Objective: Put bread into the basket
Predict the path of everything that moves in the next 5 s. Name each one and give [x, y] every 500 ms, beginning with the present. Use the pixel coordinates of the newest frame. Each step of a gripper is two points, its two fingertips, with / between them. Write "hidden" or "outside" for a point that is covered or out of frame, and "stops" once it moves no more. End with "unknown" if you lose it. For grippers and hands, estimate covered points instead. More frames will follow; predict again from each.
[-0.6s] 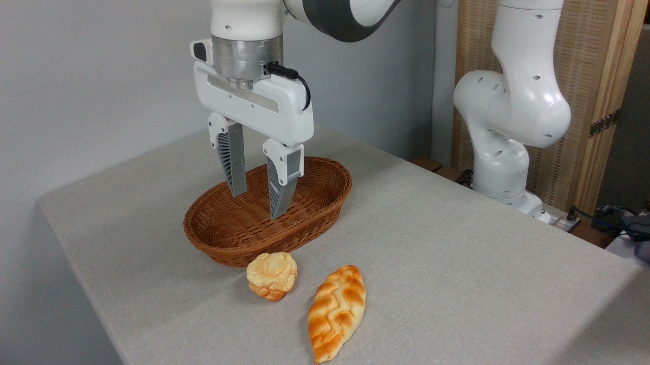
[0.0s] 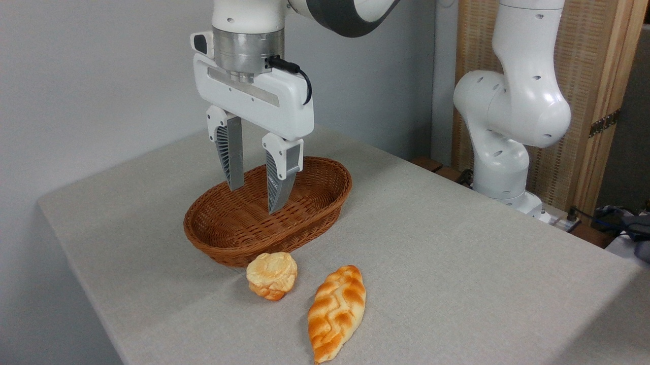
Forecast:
robot gripper: [235, 190]/[271, 213] [231, 213]/[275, 230] [227, 236]/[278, 247] [223, 259]/[281, 264] [234, 274]/[291, 276] [242, 284]/[298, 285] [246, 288]/[299, 289] [250, 291]/[299, 292] [254, 291]/[299, 292] [259, 291]/[298, 291] [255, 279]/[291, 280]

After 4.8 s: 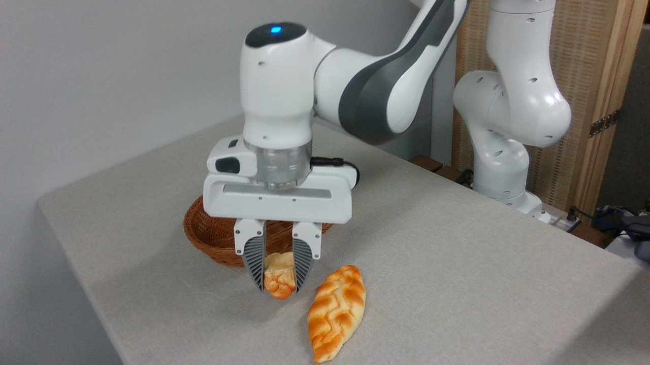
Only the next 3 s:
round bread roll: [280, 275] [268, 254] [257, 234] [245, 213] [243, 218] stops
robot gripper: [262, 291]/[298, 291] [245, 260]/[282, 263] [229, 229]/[266, 236] [212, 199]/[250, 208] [214, 197]/[251, 213] [237, 210]/[267, 235] [258, 219]/[287, 247]

